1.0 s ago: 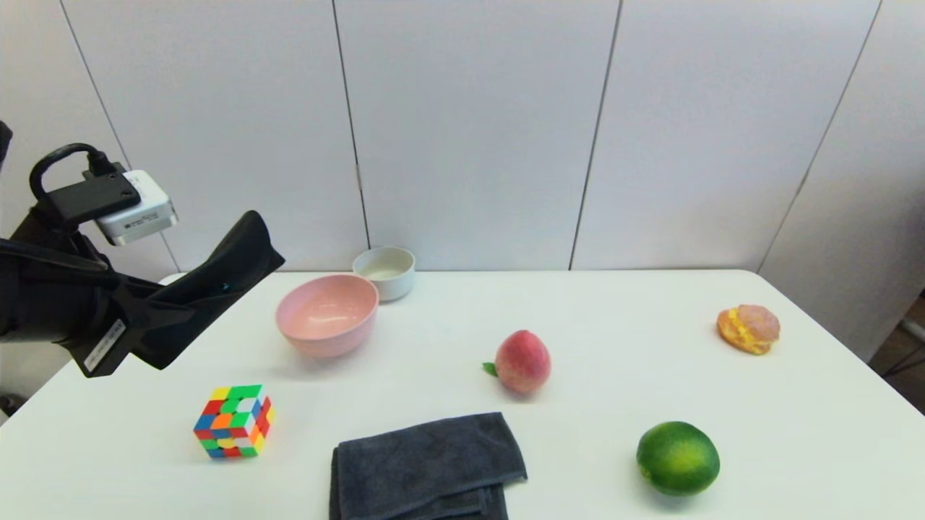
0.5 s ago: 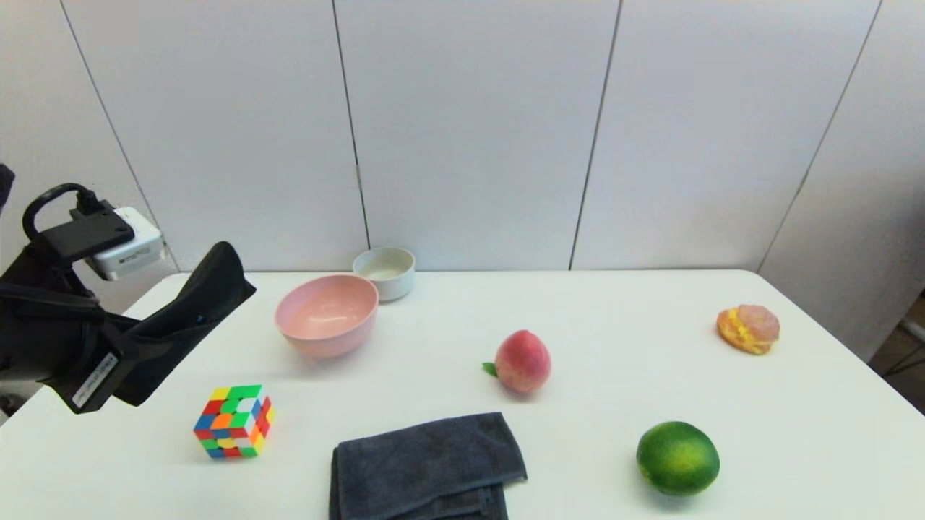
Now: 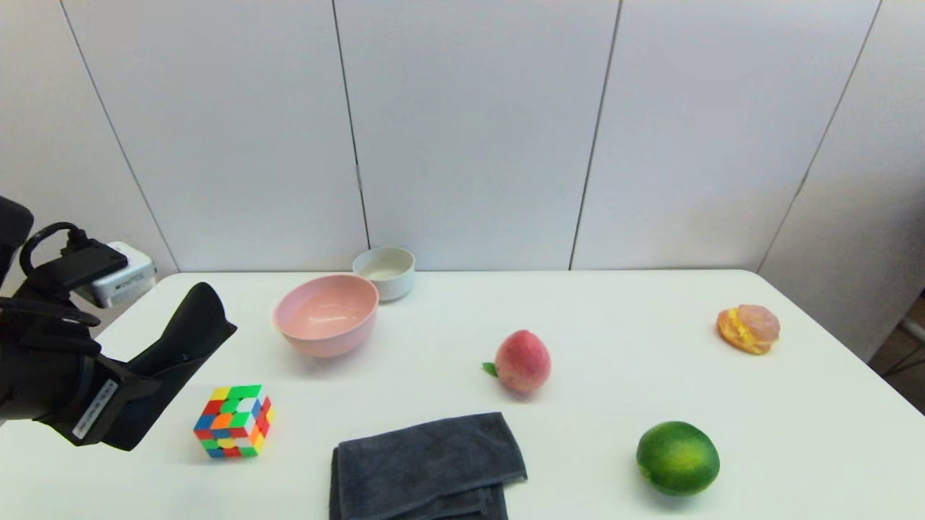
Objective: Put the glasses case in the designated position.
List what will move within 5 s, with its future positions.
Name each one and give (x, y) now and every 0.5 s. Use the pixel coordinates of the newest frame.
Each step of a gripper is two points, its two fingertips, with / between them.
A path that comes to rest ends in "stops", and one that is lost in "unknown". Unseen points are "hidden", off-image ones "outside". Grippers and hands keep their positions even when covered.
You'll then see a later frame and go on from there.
black glasses case: (166, 367) (162, 381) (149, 390) (145, 394) (147, 445) (154, 455) stops
robot's left gripper: (136, 373)/(149, 381) (135, 387)/(149, 394) (128, 393)/(143, 398) (126, 395)/(140, 401) (119, 400)/(158, 415) (108, 379)/(174, 405) (108, 317)/(183, 350) (64, 291)/(147, 349) outside/(59, 448) outside/(21, 439) outside

